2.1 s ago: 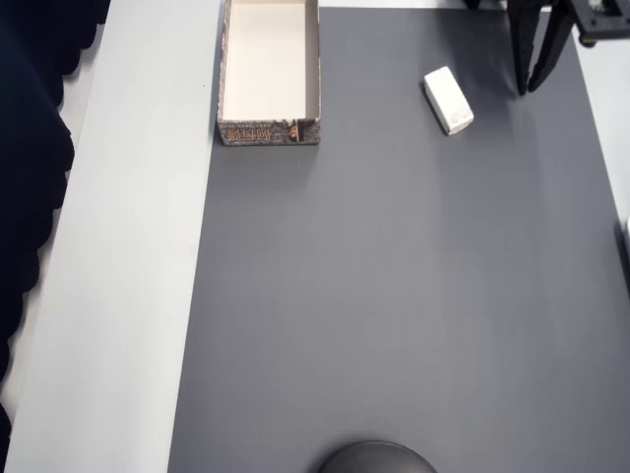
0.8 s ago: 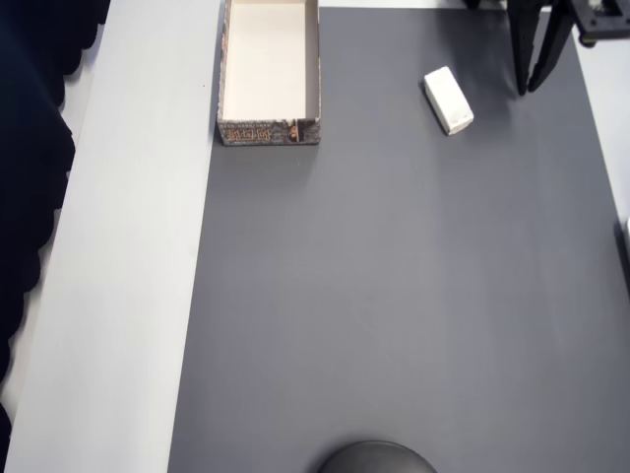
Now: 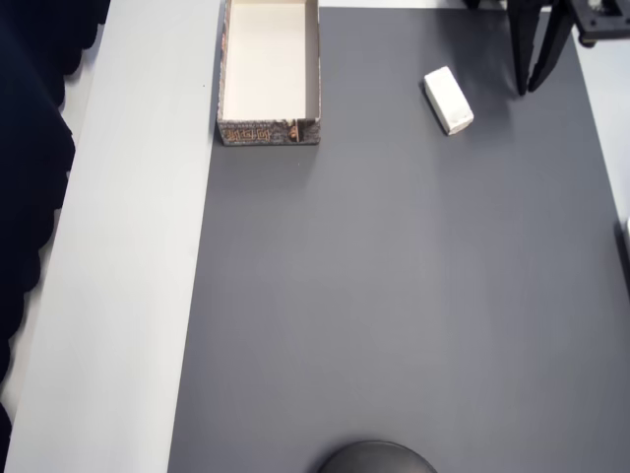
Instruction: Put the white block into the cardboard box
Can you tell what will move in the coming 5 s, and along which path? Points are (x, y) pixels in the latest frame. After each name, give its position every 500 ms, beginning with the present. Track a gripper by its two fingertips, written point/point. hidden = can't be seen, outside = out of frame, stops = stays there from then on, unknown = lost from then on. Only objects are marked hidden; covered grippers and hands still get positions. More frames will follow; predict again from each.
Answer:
black robot gripper: (522, 95)/(531, 91) (517, 85)/(526, 82) (504, 67)/(514, 65) (484, 66)/(494, 64) (465, 64)/(474, 62) (457, 67)/(466, 64) (453, 75)/(461, 70) (451, 81)/(460, 75) (447, 79)/(466, 67) (440, 80)/(477, 57) (435, 88)/(476, 62)

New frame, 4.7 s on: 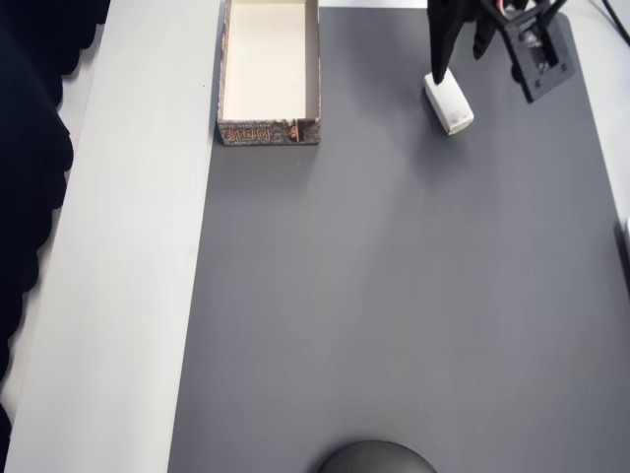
black robot gripper: (437, 84)/(476, 58) (434, 91)/(476, 65) (427, 104)/(471, 77) (427, 109)/(470, 81) (426, 112)/(468, 84) (426, 112)/(467, 86) (426, 114)/(467, 88) (427, 118)/(468, 91) (428, 117)/(467, 93) (430, 114)/(462, 96) (432, 109)/(460, 95)

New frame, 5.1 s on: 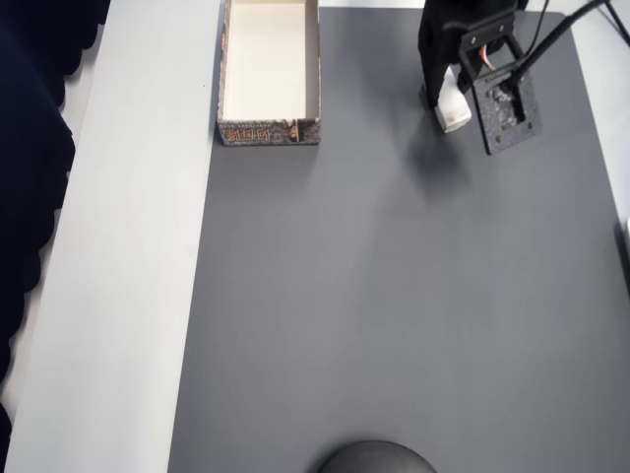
white block: (448, 99) (457, 73) (425, 51) (370, 48) (316, 44) (269, 45) (268, 58) (268, 65) hidden (265, 77) (265, 77)
black robot gripper: (433, 107)/(461, 94) (436, 79)/(470, 70) (404, 53)/(440, 51) (350, 50)/(387, 51) (297, 47)/(334, 50) (252, 48)/(289, 53) (251, 60)/(288, 64) (252, 67)/(288, 67) (252, 72)/(289, 70) (250, 72)/(286, 73) outside

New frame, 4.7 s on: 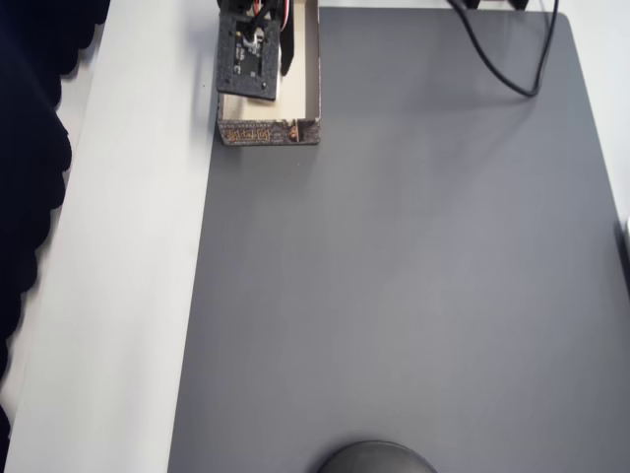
black robot gripper: (248, 71)/(283, 75) outside outside outside outside outside (556, 32)/(567, 28) (537, 55)/(547, 52) (518, 78)/(527, 75) (513, 94)/(522, 91) (514, 102)/(523, 99)

